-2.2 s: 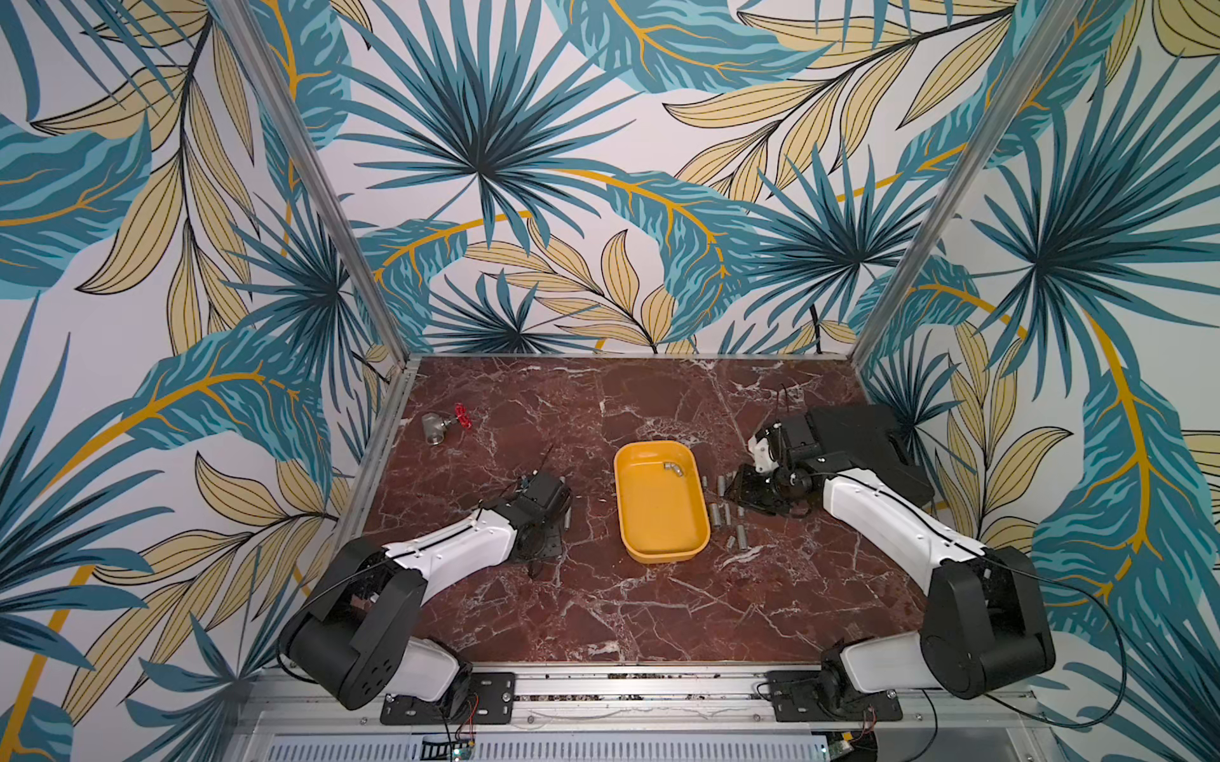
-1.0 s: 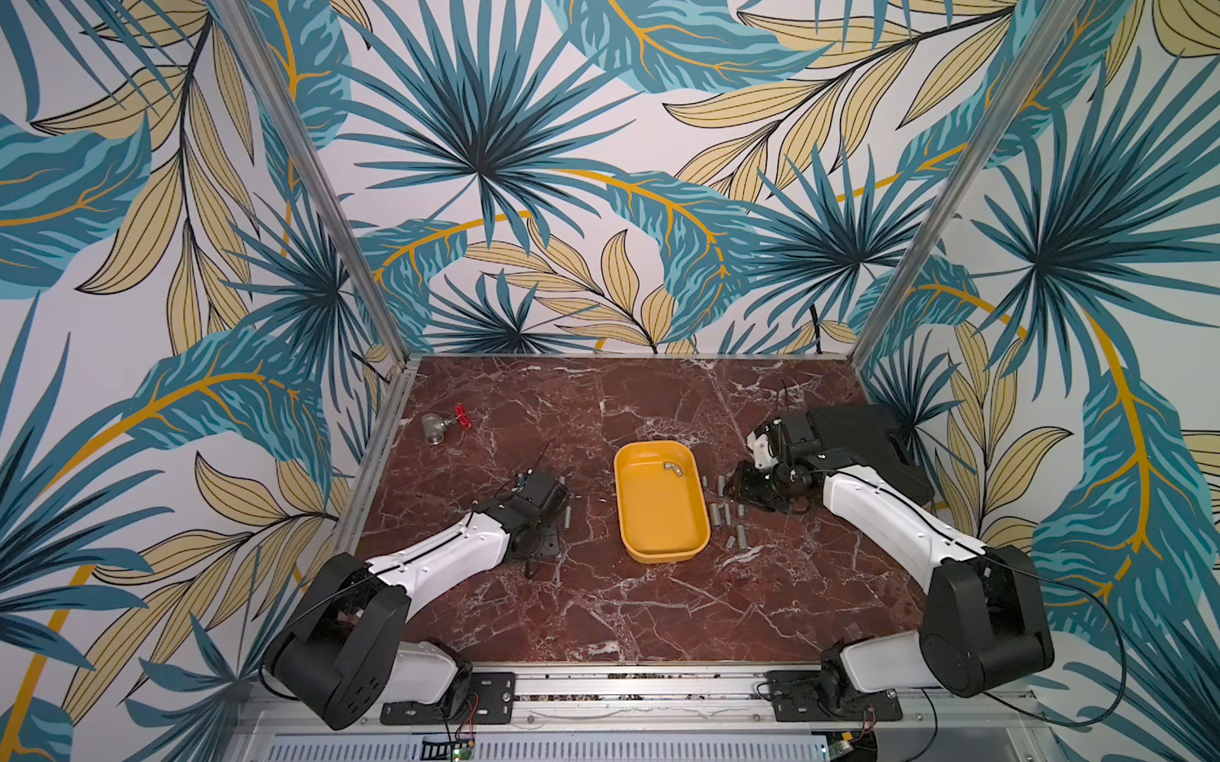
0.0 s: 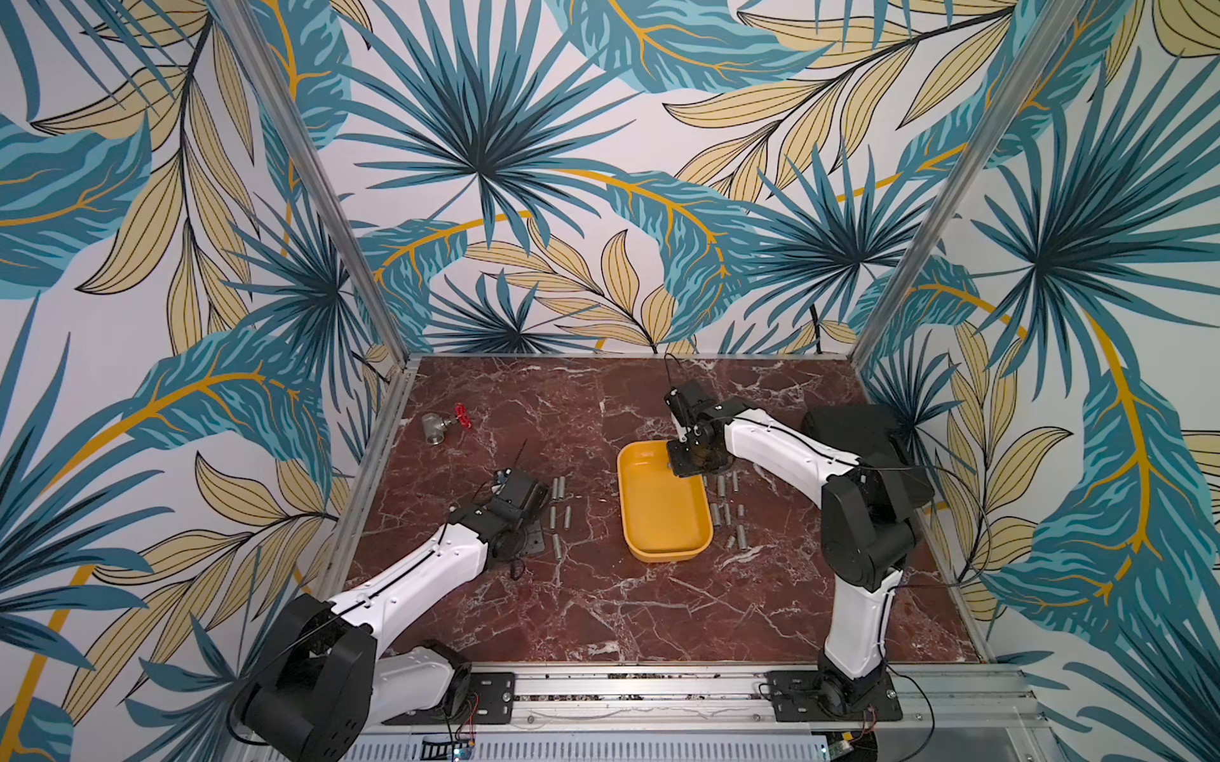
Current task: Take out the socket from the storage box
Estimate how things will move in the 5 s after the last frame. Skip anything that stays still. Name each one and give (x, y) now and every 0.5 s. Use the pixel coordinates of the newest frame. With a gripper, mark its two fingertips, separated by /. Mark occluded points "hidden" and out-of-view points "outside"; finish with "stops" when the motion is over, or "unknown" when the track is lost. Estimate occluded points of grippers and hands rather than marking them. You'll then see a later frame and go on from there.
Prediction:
robot's left gripper: (512, 541)/(530, 537) (519, 541)/(537, 537) (520, 540)/(538, 536) (519, 540)/(537, 536) (517, 537)/(536, 533) (522, 528)/(541, 524) (522, 529)/(542, 525) (522, 529)/(542, 525) (522, 529)/(543, 525) (528, 523)/(548, 520) (561, 497)/(581, 495)
robot's right gripper: (680, 468)/(693, 465) (671, 466)/(684, 462) (673, 474)/(682, 471) (667, 477)/(673, 475) (714, 466)/(721, 466) (727, 521)/(733, 522) (713, 529)/(719, 529) (713, 538)/(719, 539) (712, 538)/(720, 539) (712, 537)/(722, 538) (722, 523)/(733, 524)

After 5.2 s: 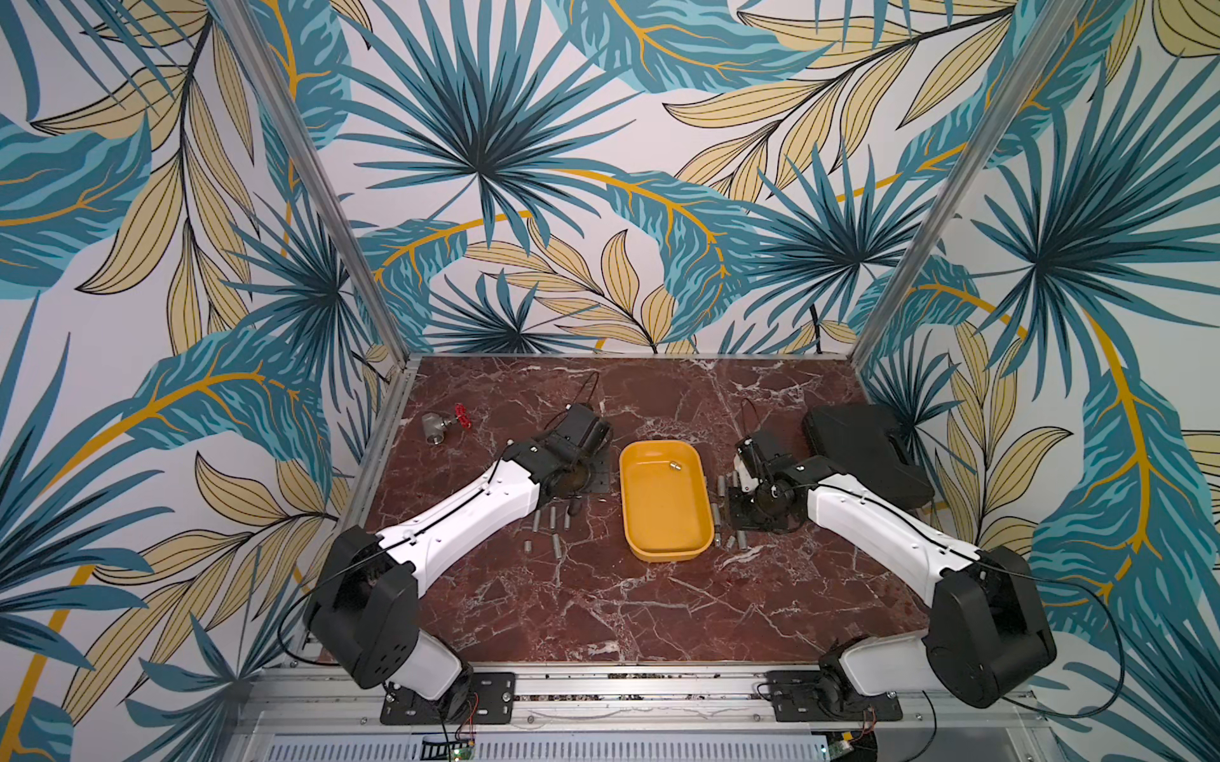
robot's left gripper: (588, 475)/(608, 475) (655, 458)/(676, 462) (667, 467)/(685, 472) (666, 466)/(685, 472) (672, 463)/(685, 468) (671, 461)/(681, 465) (592, 462)/(603, 463) (539, 532)/(551, 530) (539, 547)/(550, 546) stops

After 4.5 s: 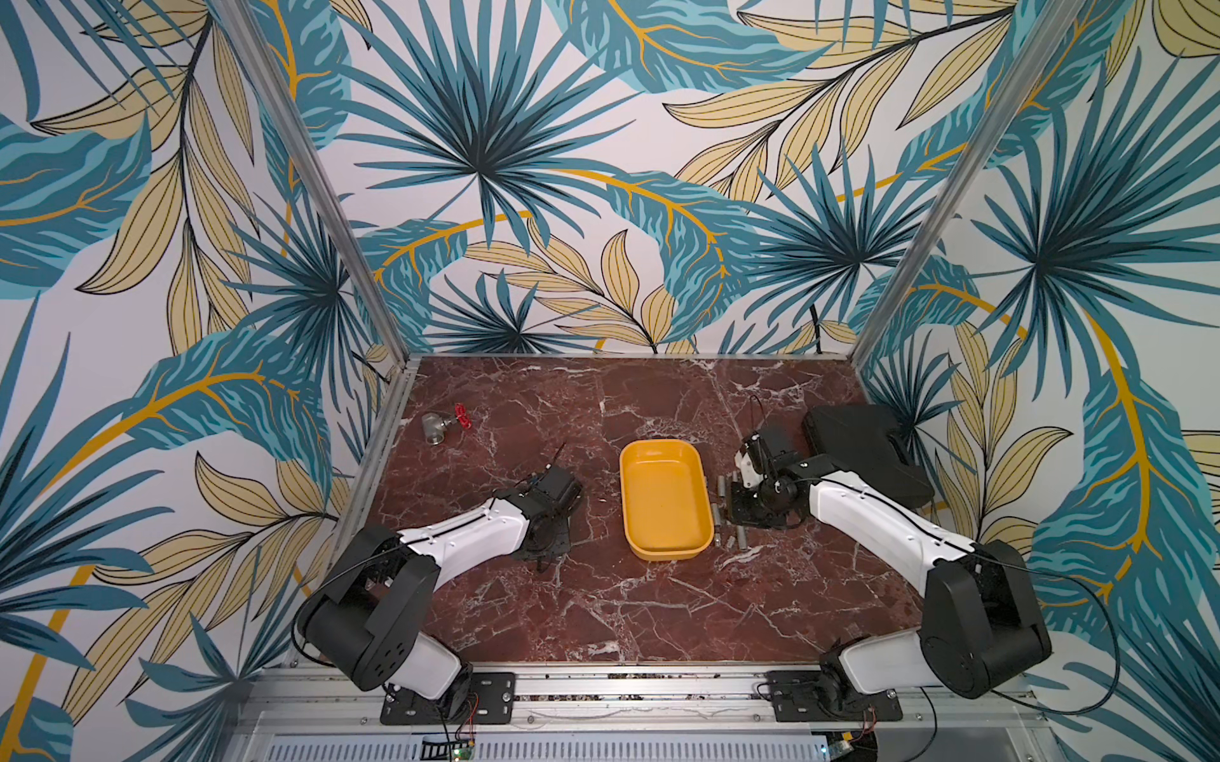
robot's left gripper: (539, 547)/(553, 545) (537, 546)/(554, 543) (538, 545)/(554, 543) (539, 555)/(554, 552) (564, 561)/(579, 561) (585, 558)/(600, 558) (585, 561)/(599, 562) (584, 566)/(599, 566) (583, 569)/(598, 569) stops

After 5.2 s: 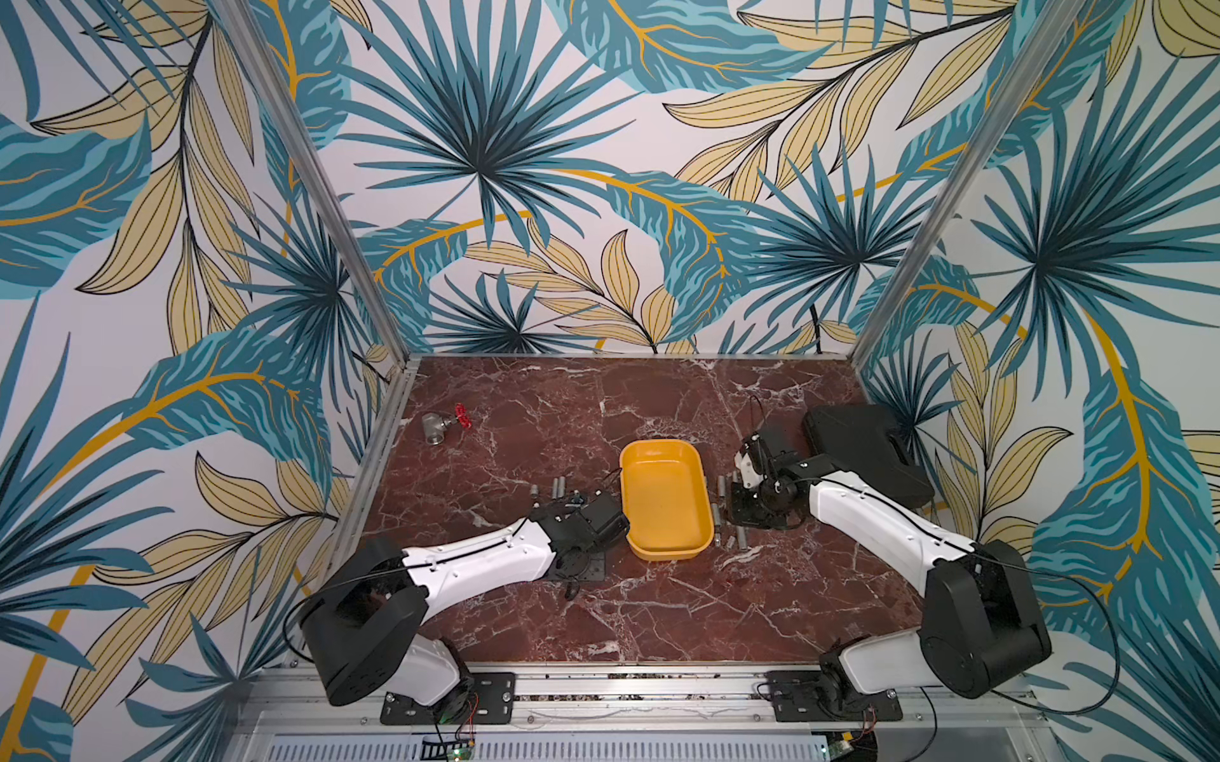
long metal socket: hidden (568, 545) (587, 541) (602, 540) (613, 539) (620, 537) (623, 537) (623, 537) (623, 537) (623, 537) (607, 534)
robot's left gripper: (577, 567)/(584, 568) (534, 548)/(542, 547) (531, 547)/(543, 545) (475, 560)/(499, 548) (473, 551)/(499, 539) (485, 535)/(508, 526) (507, 518)/(518, 515) (530, 517)/(539, 515) (524, 516)/(540, 512) (522, 506)/(541, 501) (552, 516)/(571, 512)
robot's right gripper: (725, 516)/(736, 518) (724, 516)/(734, 518) (724, 516)/(735, 518) (723, 515)/(734, 516) (723, 515)/(733, 517) (723, 514)/(733, 515) (724, 513)/(734, 515) (724, 512)/(734, 514) (720, 498)/(732, 500) (706, 489)/(721, 491) (694, 495)/(700, 496)

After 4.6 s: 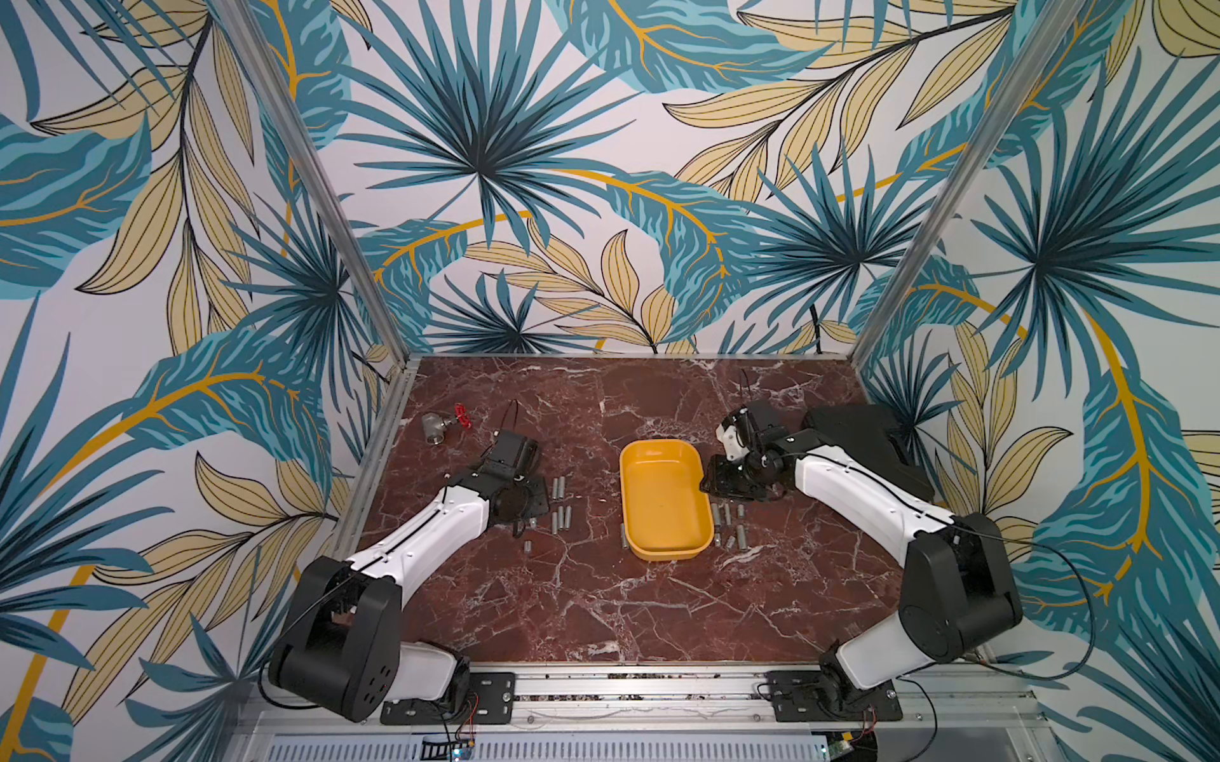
long metal socket: (623, 537) (604, 533) (584, 529) (573, 528) stops
robot's left gripper: (527, 506)/(545, 501) (551, 517)/(570, 514) (548, 522)/(567, 518) (551, 522)/(570, 518) (550, 521)/(571, 517) (522, 505)/(548, 500) (451, 481)/(496, 473) (458, 465)/(507, 466) (449, 453)/(497, 451) stops
robot's right gripper: (701, 487)/(716, 490) (693, 495)/(693, 495) (694, 486)/(695, 486) (688, 514)/(690, 514) (692, 492)/(694, 493) (690, 494)/(694, 494) (696, 460)/(740, 461) (757, 477)/(805, 479) (775, 458)/(822, 466) stops

